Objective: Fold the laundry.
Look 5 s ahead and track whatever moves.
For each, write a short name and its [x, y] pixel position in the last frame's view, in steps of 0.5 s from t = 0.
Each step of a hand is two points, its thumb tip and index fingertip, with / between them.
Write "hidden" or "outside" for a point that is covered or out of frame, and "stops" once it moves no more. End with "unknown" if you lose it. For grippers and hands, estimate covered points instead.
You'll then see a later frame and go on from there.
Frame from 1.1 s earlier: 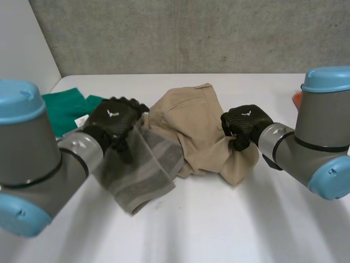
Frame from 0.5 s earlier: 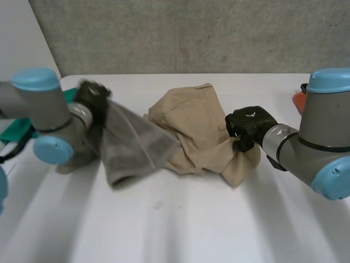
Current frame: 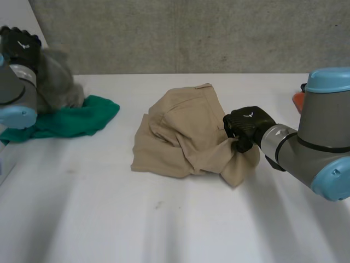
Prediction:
grey striped towel: [54, 85] [51, 93] [49, 100] stops
tan shorts: [194, 137] [198, 135] [194, 133] [169, 138] [176, 158] [176, 159] [172, 146] [170, 87] [184, 54] [196, 134] [197, 141]
left robot hand: [37, 74]/[39, 42] [106, 117]/[111, 90] [158, 141]/[164, 119] [139, 99]/[146, 75] [134, 127]/[146, 77] [158, 196]/[167, 151] [146, 136]/[152, 117] [120, 92]/[134, 71] outside [139, 164]/[150, 142] [125, 185]/[140, 166]
right robot hand: [238, 148]/[230, 136] [241, 133]/[235, 121] [240, 118]/[236, 105] [230, 108]/[223, 86] [235, 135]/[220, 82] [249, 201]/[229, 159] [255, 138]/[247, 122] [259, 100]/[247, 83] outside [261, 171]/[252, 157] [266, 182]/[255, 169]

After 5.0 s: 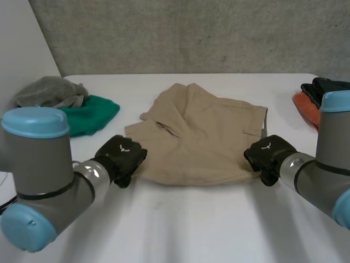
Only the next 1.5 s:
tan shorts: [197, 141] [199, 158] [200, 167] [201, 163]
left robot hand: [125, 185]/[140, 166] [126, 193]/[144, 165] [126, 204]/[145, 175] [127, 216]/[142, 197]
right robot hand: [266, 182]/[255, 169] [267, 184]/[256, 171] [270, 184]/[259, 171] [274, 181]/[264, 168]

